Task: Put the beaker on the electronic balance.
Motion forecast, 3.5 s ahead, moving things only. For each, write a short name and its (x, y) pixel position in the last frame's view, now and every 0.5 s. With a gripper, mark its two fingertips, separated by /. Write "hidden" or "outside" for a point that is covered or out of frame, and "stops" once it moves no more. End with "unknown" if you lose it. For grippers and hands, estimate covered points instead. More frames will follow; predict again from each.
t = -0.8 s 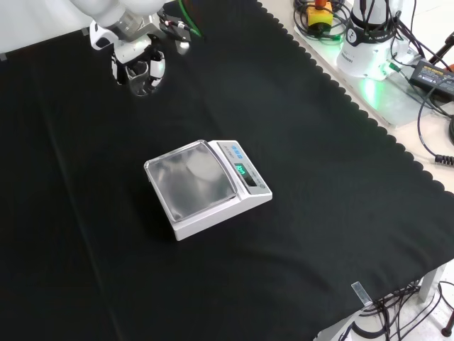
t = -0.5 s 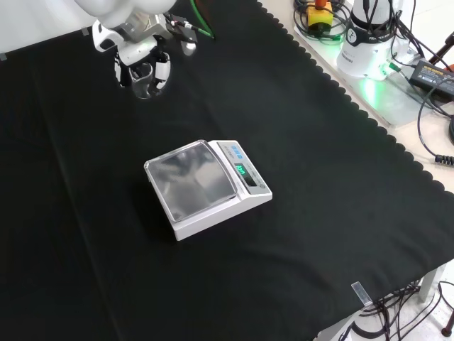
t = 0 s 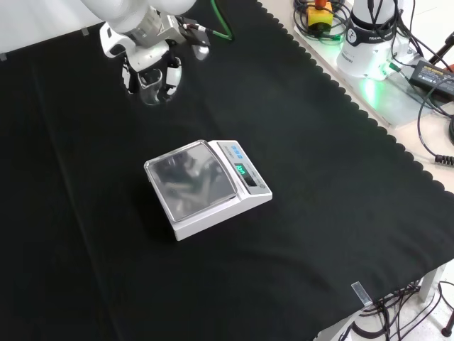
clear glass beaker: (151, 87) (162, 102) (171, 123) (181, 145) (192, 163) (198, 170) stops
robot gripper: (135, 91)/(164, 96) (145, 106)/(175, 110) (155, 131)/(185, 132) (165, 156)/(196, 153) (176, 176)/(207, 170) (181, 181)/(213, 175) (175, 175)/(216, 170) (170, 170)/(219, 166)

